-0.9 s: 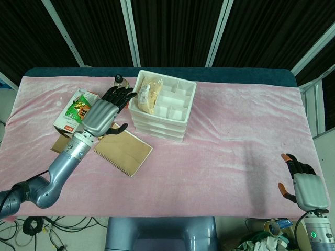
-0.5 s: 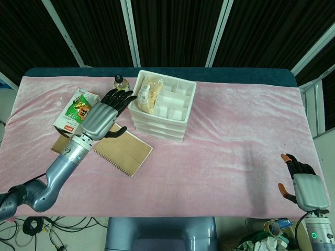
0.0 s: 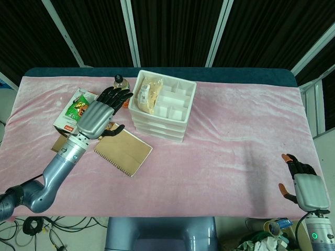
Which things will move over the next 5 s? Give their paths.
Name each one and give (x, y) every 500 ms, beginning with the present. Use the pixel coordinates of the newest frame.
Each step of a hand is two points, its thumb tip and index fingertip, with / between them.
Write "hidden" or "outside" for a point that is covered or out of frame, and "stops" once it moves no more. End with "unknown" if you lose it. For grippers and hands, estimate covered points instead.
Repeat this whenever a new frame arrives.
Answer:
left robot hand: (124, 125)/(132, 94) (123, 134)/(130, 103) (131, 154)/(139, 125) (142, 155)/(151, 129) (148, 149)/(155, 125) (153, 148)/(159, 125) (157, 148)/(163, 125) (159, 147)/(165, 126) (161, 149)/(167, 127) (160, 152)/(167, 129) (159, 156)/(168, 132)

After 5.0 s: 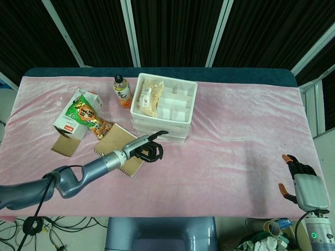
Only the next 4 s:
clear plastic drawer: (163, 112) (163, 116) (163, 121) (161, 125) stops
left robot hand: (159, 156)/(168, 132) (158, 159)/(168, 136) (157, 166)/(168, 143) (155, 170)/(167, 147) (152, 171)/(166, 149) (149, 174)/(164, 152) (139, 173)/(155, 148) (95, 168)/(108, 138) (29, 181)/(24, 148)
right robot hand: (280, 184)/(283, 155) (280, 184)/(283, 155) (280, 184)/(283, 155) (280, 184)/(283, 155) (280, 184)/(282, 155) (280, 184)/(283, 156) (281, 185)/(283, 156) (279, 184)/(282, 155) (275, 182)/(276, 154)

